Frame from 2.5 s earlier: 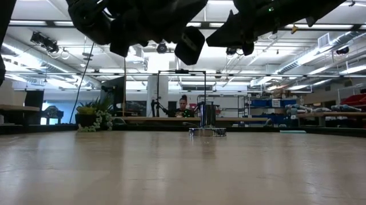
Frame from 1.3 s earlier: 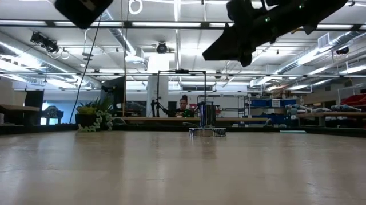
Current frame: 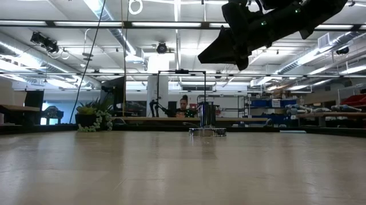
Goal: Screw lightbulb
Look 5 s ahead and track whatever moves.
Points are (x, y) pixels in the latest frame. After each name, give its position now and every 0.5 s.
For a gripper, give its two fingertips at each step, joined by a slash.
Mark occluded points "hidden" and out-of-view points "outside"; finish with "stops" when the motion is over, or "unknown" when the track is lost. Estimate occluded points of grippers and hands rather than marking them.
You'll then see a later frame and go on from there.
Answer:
white lightbulb: hidden hidden hidden hidden hidden hidden (189, 55) (218, 41) hidden hidden hidden
robot's left gripper: outside outside outside outside outside (94, 9)/(85, 0) (180, 26)/(180, 23) (208, 21)/(209, 18) outside outside outside
robot's right gripper: (199, 58)/(201, 61) (199, 58)/(201, 60) (199, 57)/(201, 60) (199, 57)/(201, 60) (199, 57)/(201, 60) (208, 26)/(209, 30) (234, 21)/(235, 24) (251, 37)/(252, 39) (243, 19)/(243, 20) outside outside

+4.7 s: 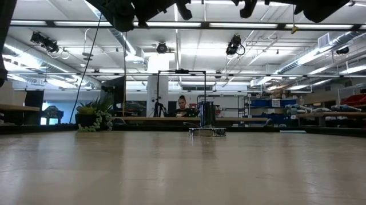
white lightbulb: hidden hidden hidden hidden hidden (227, 2) (217, 15) (208, 37) (209, 60) (209, 72) (208, 78)
robot's left gripper: outside outside outside outside (220, 3)/outside (210, 25)/(208, 17) (199, 58)/(199, 55) (185, 81)/(185, 81) (182, 84)/(182, 84) stops
robot's right gripper: outside outside outside outside outside outside (206, 18)/(211, 24) (191, 52)/(196, 57) (201, 70)/(206, 74) (198, 85)/(203, 88) (197, 93)/(202, 95)

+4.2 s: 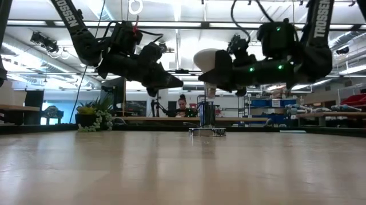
white lightbulb: (210, 69) (209, 75) (208, 80) (208, 84) stops
robot's right gripper: (199, 78)/(204, 82) (198, 90)/(203, 93) (196, 95)/(202, 97) (197, 94)/(202, 97) (196, 96)/(202, 99) (195, 94)/(203, 98) (195, 97)/(203, 101) (194, 97)/(203, 101) (197, 93)/(207, 98) (204, 94)/(213, 98) (210, 95)/(219, 97)

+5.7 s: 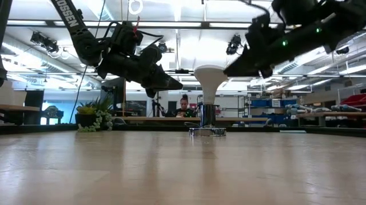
robot's left gripper: (182, 86)/(182, 86) (182, 86)/(182, 86) (182, 87)/(182, 87) (182, 87)/(182, 87) (182, 87)/(182, 87) (182, 87)/(182, 87) (182, 87)/(182, 87) (186, 75)/(186, 75) (190, 68)/(190, 68) (190, 71)/(190, 71) (187, 79)/(187, 79)
robot's right gripper: (224, 72)/(227, 75) (211, 45)/(212, 46) (204, 66)/(204, 67) (204, 70)/(204, 70) (204, 70)/(205, 70) (204, 66)/(205, 66) (203, 64)/(204, 64) (213, 58)/(213, 58) (212, 75)/(212, 75) (212, 73)/(213, 73) (216, 59)/(218, 61)

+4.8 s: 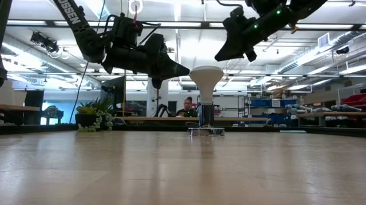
white lightbulb: (206, 84) (206, 84) (206, 84) (206, 84) (210, 83) (214, 82) stops
chrome lamp socket with round base: (206, 121) (206, 121) (206, 121) (206, 121) (211, 121) (215, 121) stops
robot's left gripper: (189, 71)/(189, 71) (184, 98)/(184, 98) (190, 112)/(190, 112) (193, 116)/(193, 116) (200, 129)/(200, 129) (204, 128)/(204, 128) stops
robot's right gripper: (215, 58)/(217, 60) (218, 60)/(220, 62) (221, 62)/(223, 65) (218, 48)/(222, 54) (214, 26)/(217, 34) (218, 55)/(218, 61) (216, 61)/(215, 68) (216, 57)/(216, 65) (216, 57)/(216, 67) (227, 26)/(225, 36) (227, 29)/(227, 40)

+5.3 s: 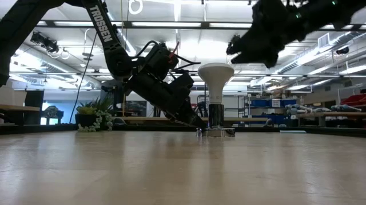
white lightbulb: (216, 81) (216, 81) (215, 81) (215, 88) (234, 118) (301, 121) (264, 118) (238, 121) (238, 121) (255, 120) (268, 120)
chrome lamp socket with round base: (216, 121) (216, 121) (216, 121) (216, 121) (216, 121) (216, 121) (216, 121) (214, 121) (210, 121) (207, 121) (206, 121)
robot's left gripper: (204, 129)/(204, 129) (204, 129)/(204, 129) (204, 129)/(204, 129) (204, 129)/(204, 129) (204, 129)/(204, 129) (204, 129)/(204, 129) (204, 128)/(204, 128) (202, 127)/(202, 127) (200, 126)/(200, 126) (195, 120)/(195, 120) (203, 109)/(203, 109)
robot's right gripper: (229, 52)/(232, 62) (221, 81)/(230, 85) (213, 89)/(223, 92) (214, 89)/(219, 91) (215, 90)/(218, 91) (231, 101)/(239, 105) (245, 86)/(255, 94) (242, 77)/(246, 84) (241, 82)/(245, 86) (243, 88)/(247, 90) (258, 104)/(272, 107)

